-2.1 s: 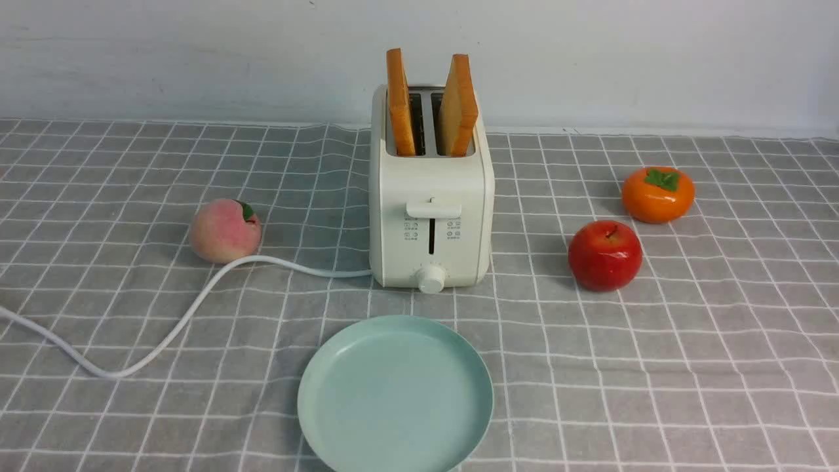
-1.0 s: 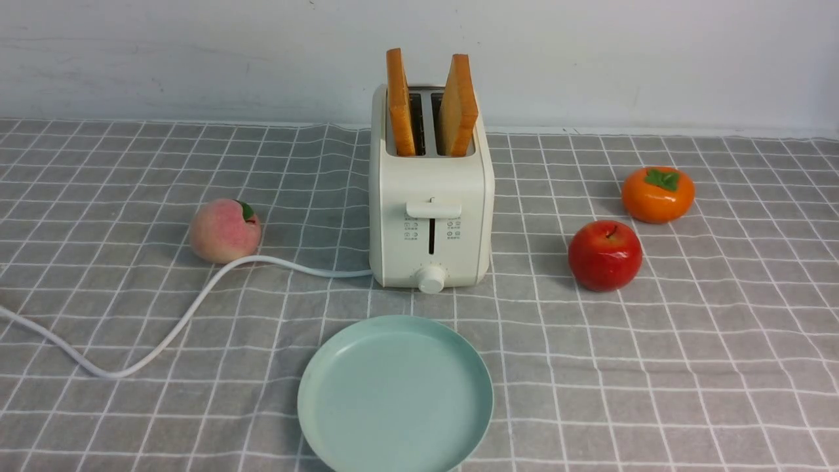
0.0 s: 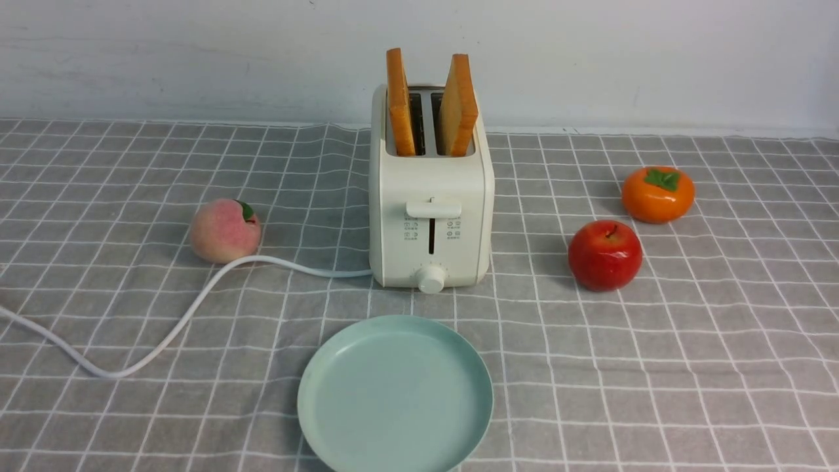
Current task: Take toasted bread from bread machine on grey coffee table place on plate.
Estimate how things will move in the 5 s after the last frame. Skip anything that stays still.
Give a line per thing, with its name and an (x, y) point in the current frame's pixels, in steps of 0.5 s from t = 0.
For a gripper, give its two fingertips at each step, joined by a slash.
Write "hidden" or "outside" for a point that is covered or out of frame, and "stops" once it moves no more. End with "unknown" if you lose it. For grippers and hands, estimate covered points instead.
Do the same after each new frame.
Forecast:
toasted bread slice: (401, 113) (401, 113) (401, 113) (374, 93) (348, 73) (321, 54) (398, 296) (422, 379) (408, 398) stops
robot's left gripper: outside (170, 236)/(170, 236) (346, 125)/(346, 125) (381, 67)/(417, 68) (395, 106)/(403, 106) (296, 30)/(311, 30) (377, 328)/(389, 327) (391, 396)/(410, 392) (263, 375)/(302, 376) (132, 357)/(132, 357) (36, 467)/(36, 467)
robot's right gripper: outside outside outside (831, 384)/outside (830, 388)/outside (828, 377)/outside (816, 360)/(835, 362) (810, 350)/(830, 353) (757, 173)/(783, 180) (527, 69)/(560, 72) (452, 105)/(476, 106)

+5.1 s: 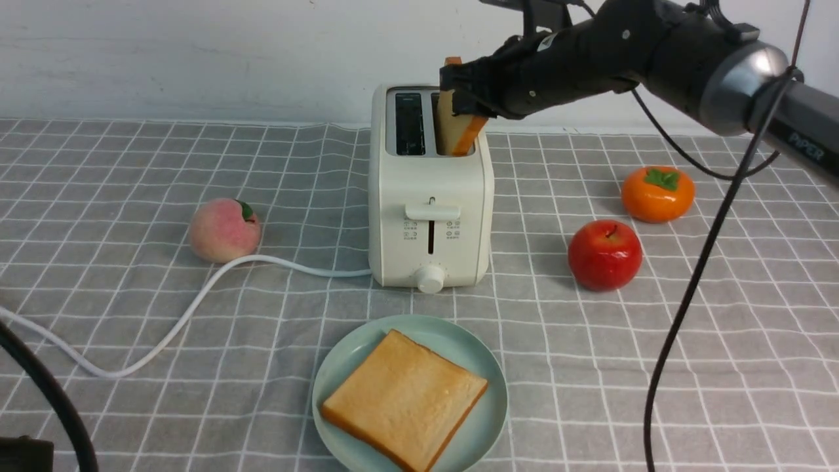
toasted bread slice: (460, 114) (440, 195) (420, 276) (400, 357) (408, 362) (417, 368) (423, 372) stops
robot's left gripper: (35, 464)/(35, 464) (39, 440)/(39, 440) (38, 428)/(38, 428) (42, 432)/(42, 432) (43, 432)/(43, 432) (55, 396)/(55, 396) (67, 340)/(67, 340) (68, 320)/(69, 320) (52, 313)/(54, 313) outside outside
robot's right gripper: (459, 102)/(468, 103) outside (457, 253)/(462, 252) (412, 311)/(422, 312) (494, 269)/(523, 260) outside outside outside outside outside outside

